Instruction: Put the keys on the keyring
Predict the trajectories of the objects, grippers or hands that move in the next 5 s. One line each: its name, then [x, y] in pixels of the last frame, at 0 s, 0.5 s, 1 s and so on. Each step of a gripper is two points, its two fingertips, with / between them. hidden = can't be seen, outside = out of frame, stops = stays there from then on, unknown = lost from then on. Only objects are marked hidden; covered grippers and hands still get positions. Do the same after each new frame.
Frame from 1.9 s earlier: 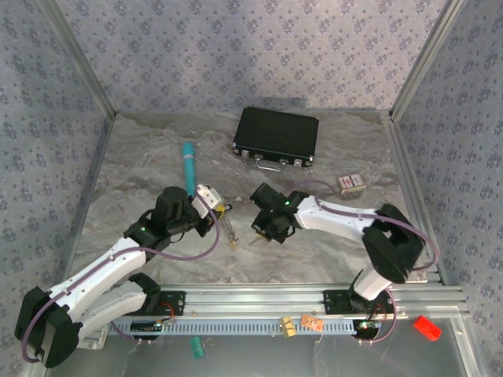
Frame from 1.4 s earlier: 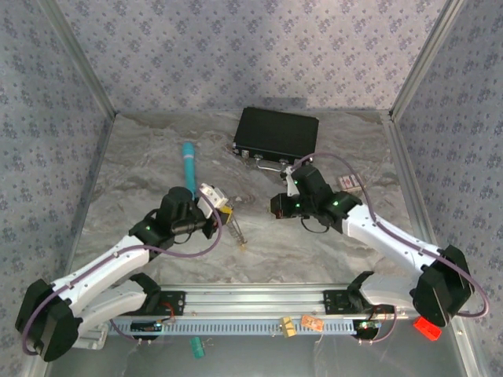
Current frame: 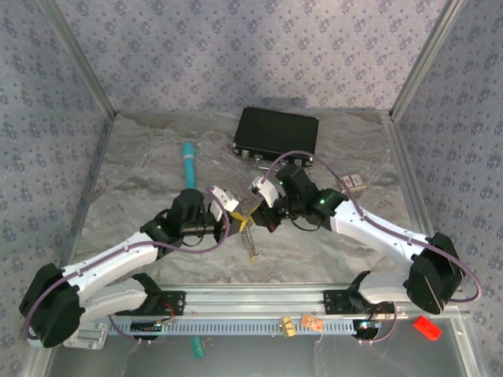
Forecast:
small key: [251, 216] [251, 215] [250, 215] [250, 222] [250, 227] [251, 228] stops
robot's right gripper: [250, 217]/[250, 217] [249, 215]/[249, 215] [250, 213]/[250, 213] [251, 217]/[257, 214] [258, 217]/[263, 206] [253, 228]/[254, 220] [250, 226]/[250, 225] [251, 221]/[251, 221] [249, 223]/[249, 223] [257, 221]/[258, 213] [251, 222]/[252, 215]

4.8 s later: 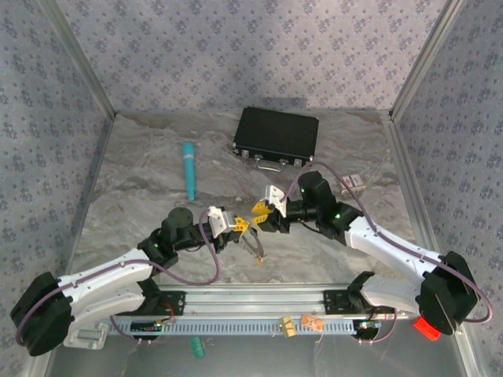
robot's right gripper: [252, 221]/[253, 213] [252, 224]/[252, 216] [251, 228]/[251, 222] [250, 226]/[250, 225] [251, 224]/[251, 224] [254, 225]/[255, 217] [252, 225]/[253, 219] [254, 235]/[256, 226] [253, 231]/[254, 229] [252, 235]/[254, 230] [253, 231]/[255, 224]

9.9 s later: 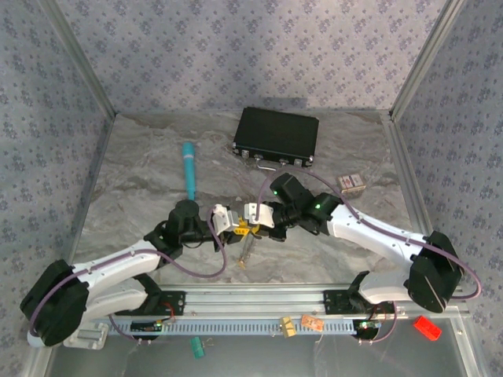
robot's left gripper: [248, 226]/[249, 230] [248, 226]/[248, 226] [249, 226]/[249, 226] [249, 225]/[249, 225] [251, 223]/[251, 223] [249, 216]/[252, 224] [251, 221]/[252, 225] stops
robot's right gripper: [253, 230]/[253, 229] [254, 226]/[254, 217] [254, 226]/[255, 218] [252, 226]/[253, 219] [253, 225]/[253, 220] [253, 221]/[253, 221] [257, 224]/[257, 224] [254, 225]/[254, 223] [258, 224]/[259, 216] [256, 221]/[256, 221] [256, 224]/[256, 224]

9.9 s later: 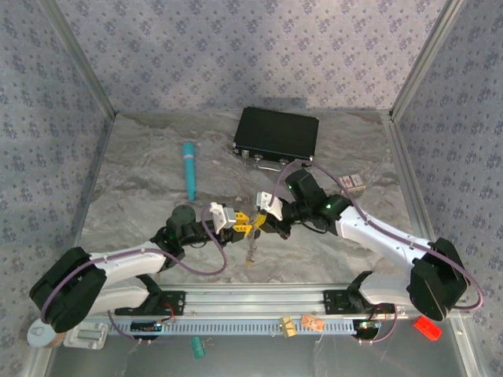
robot's right gripper: [256, 225]/[256, 225] [252, 226]/[252, 226] [255, 228]/[255, 222] [253, 229]/[253, 222] [252, 227]/[252, 227] [254, 229]/[254, 228] [253, 230]/[253, 229] [255, 227]/[255, 227] [259, 232]/[261, 223] [256, 236]/[257, 226] [250, 239]/[251, 228]

